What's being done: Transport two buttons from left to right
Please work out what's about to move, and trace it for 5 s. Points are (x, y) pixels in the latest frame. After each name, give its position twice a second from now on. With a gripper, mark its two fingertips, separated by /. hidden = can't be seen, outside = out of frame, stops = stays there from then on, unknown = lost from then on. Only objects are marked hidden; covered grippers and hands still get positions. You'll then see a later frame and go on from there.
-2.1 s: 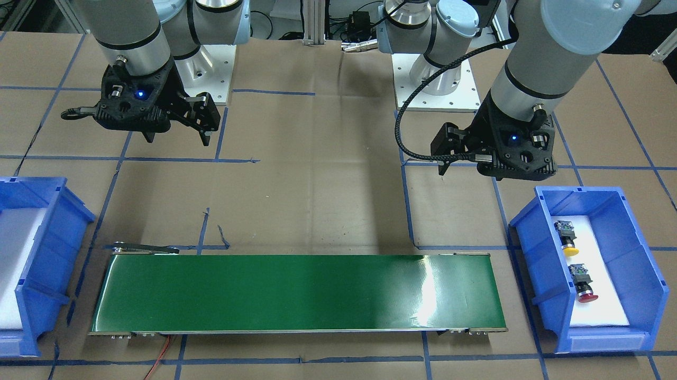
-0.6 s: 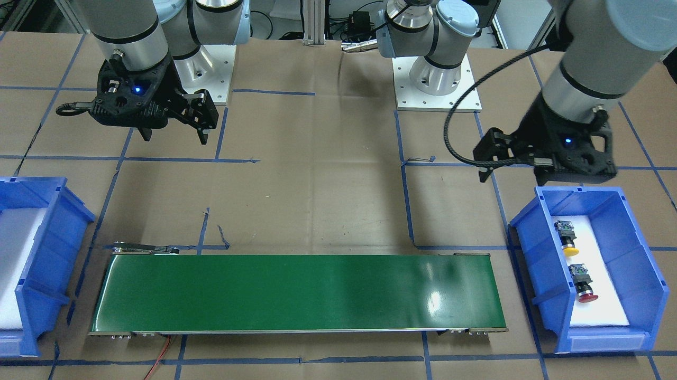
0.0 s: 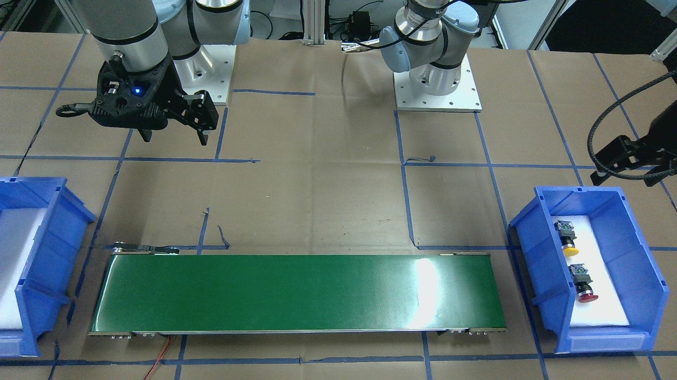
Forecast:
yellow push button: (567, 239) (567, 239) (567, 239) (567, 239) (567, 239) (567, 239) (567, 239) (567, 239) (579, 230) (592, 221) (625, 206)
robot's left gripper: (643, 183)/(595, 182) (653, 172)/(609, 169) (638, 193)/(596, 190) (620, 212)/(580, 210) (610, 228)/(572, 226) (595, 237)/(558, 234) (582, 240)/(547, 237) (574, 241)/(549, 239) (572, 240)/(557, 240) (595, 224)/(579, 223) (631, 205)/(613, 205)

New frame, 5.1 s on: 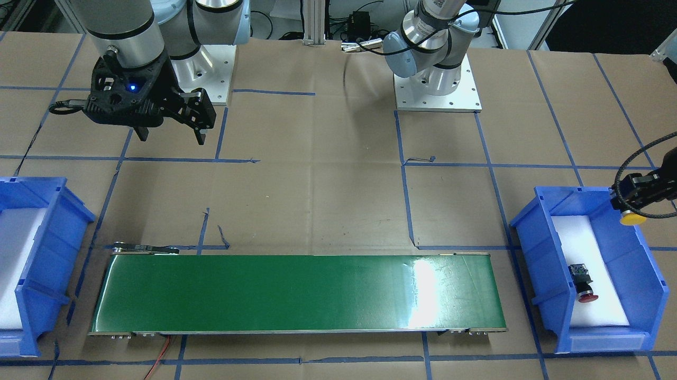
yellow push button: (629, 204) (568, 237) (507, 270) (467, 289) (450, 290) (440, 290) (432, 290) (423, 289) (412, 289) (400, 289) (389, 289)
robot's left gripper: (630, 207)/(612, 207) (586, 241)/(567, 242) (505, 272)/(485, 273) (469, 289)/(450, 290) (456, 286)/(438, 288) (455, 286)/(436, 288) (475, 284)/(434, 288) (507, 253)/(460, 258) (552, 236)/(504, 241) (620, 235)/(574, 237) (640, 243)/(596, 242)
robot's right gripper: (201, 142)/(149, 138) (202, 143)/(150, 139) (202, 143)/(150, 140) (202, 144)/(150, 140) (202, 144)/(150, 140) (202, 144)/(151, 140) (203, 143)/(151, 140) (203, 144)/(152, 140) (205, 146)/(154, 143) (206, 142)/(156, 139) (208, 154)/(158, 151)

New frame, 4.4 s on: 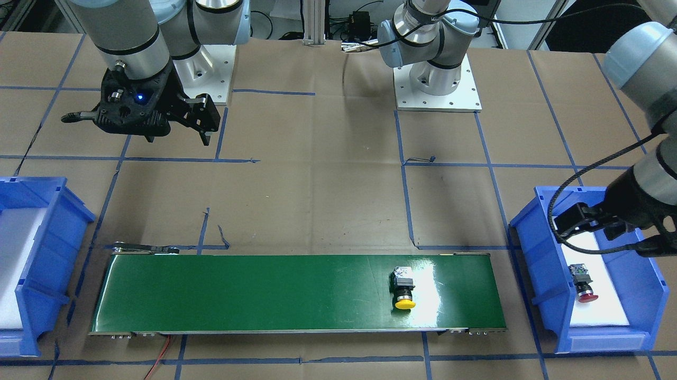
yellow push button: (403, 289) (392, 289) (381, 289) (370, 289) (358, 289) (346, 289) (335, 289) (323, 289) (311, 289) (300, 289) (287, 289)
red push button: (583, 283) (583, 283) (583, 283) (583, 283) (583, 283) (588, 280) (595, 276) (602, 271) (614, 234) (575, 243) (507, 270)
robot's left gripper: (603, 236)/(557, 239) (641, 238)/(596, 238) (635, 256)/(592, 255) (625, 270)/(584, 269) (611, 282)/(573, 281) (602, 287)/(566, 286) (592, 289)/(573, 289) (604, 278)/(589, 278) (620, 236)/(604, 236) (580, 244)/(563, 244) (491, 265)/(474, 266)
robot's right gripper: (206, 143)/(155, 139) (207, 147)/(157, 144) (212, 177)/(163, 174) (225, 204)/(177, 203) (226, 221)/(178, 221) (228, 230)/(181, 230) (229, 234)/(182, 234) (229, 238)/(183, 237) (228, 239)/(182, 239) (230, 240)/(184, 239) (229, 249)/(182, 249)

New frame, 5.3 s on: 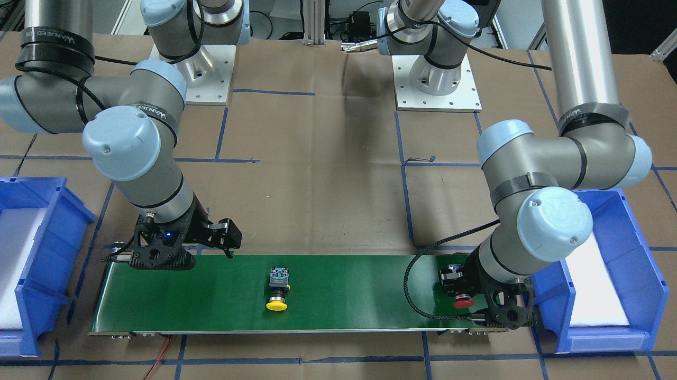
yellow push button: (278, 289) (265, 289) (253, 290) (240, 290) (228, 290) (214, 291) (200, 292) (188, 292) hidden hidden hidden
red push button: (460, 288) (452, 293) (440, 293) (428, 293) (416, 292) (404, 293) (392, 293) (379, 293) (367, 293) (355, 293) (343, 293)
robot's left gripper: (467, 290)/(451, 290) (458, 297)/(442, 297) (473, 295)/(439, 294) (502, 248)/(454, 248) (499, 182)/(449, 179) (495, 163)/(446, 160) stops
robot's right gripper: (229, 254)/(184, 253) (227, 266)/(181, 266) (227, 273)/(182, 272) (227, 274)/(182, 273) (228, 275)/(183, 273) (229, 278)/(185, 277) (228, 283)/(184, 282) (208, 285)/(168, 281) (187, 276)/(169, 274) (121, 252)/(99, 249) outside

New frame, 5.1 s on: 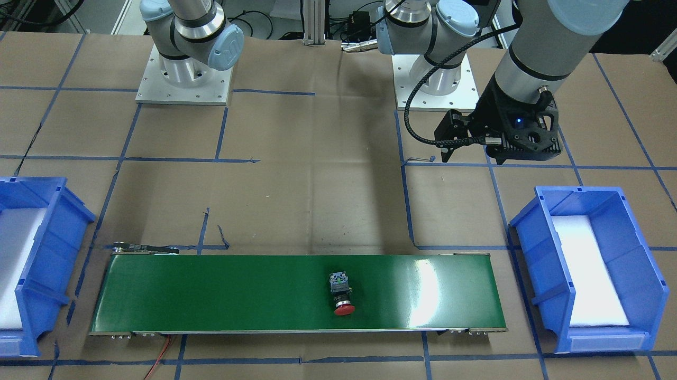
yellow push button: hidden hidden (5, 231) (15, 233) (25, 235) (29, 235) (31, 235) hidden hidden hidden (31, 235)
red push button: (342, 293) (330, 293) (318, 293) (306, 294) (293, 294) (281, 294) (269, 294) (257, 294) (244, 294) (232, 294) (220, 294)
robot's right gripper: outside outside (21, 221)/(3, 222) (34, 225)/(17, 226) (43, 225)/(25, 225) (44, 227)/(9, 228) (2, 238)/outside (20, 254)/outside (116, 264)/(62, 266) (173, 266)/(122, 270) (198, 269)/(150, 272)

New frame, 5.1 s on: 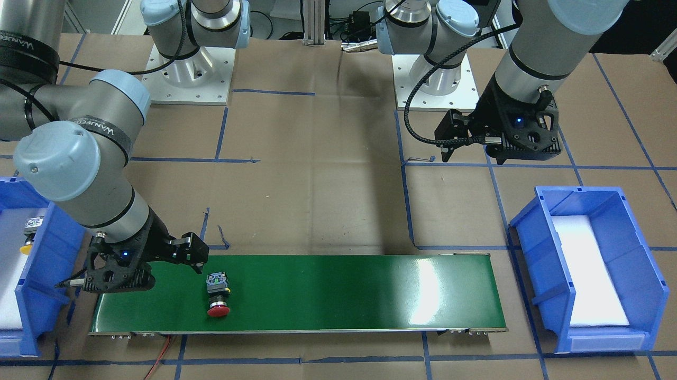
red push button: (218, 294) (206, 295) (195, 295) (183, 295) (170, 291) (156, 287) (118, 286) (37, 287) hidden hidden hidden
robot's right gripper: (199, 269)/(151, 272) (207, 275)/(161, 278) (211, 280)/(166, 284) (210, 284)/(167, 287) (195, 287)/(155, 289) (174, 279)/(155, 279) (148, 272)/(128, 271) (68, 274)/(44, 273) outside outside (4, 268)/outside

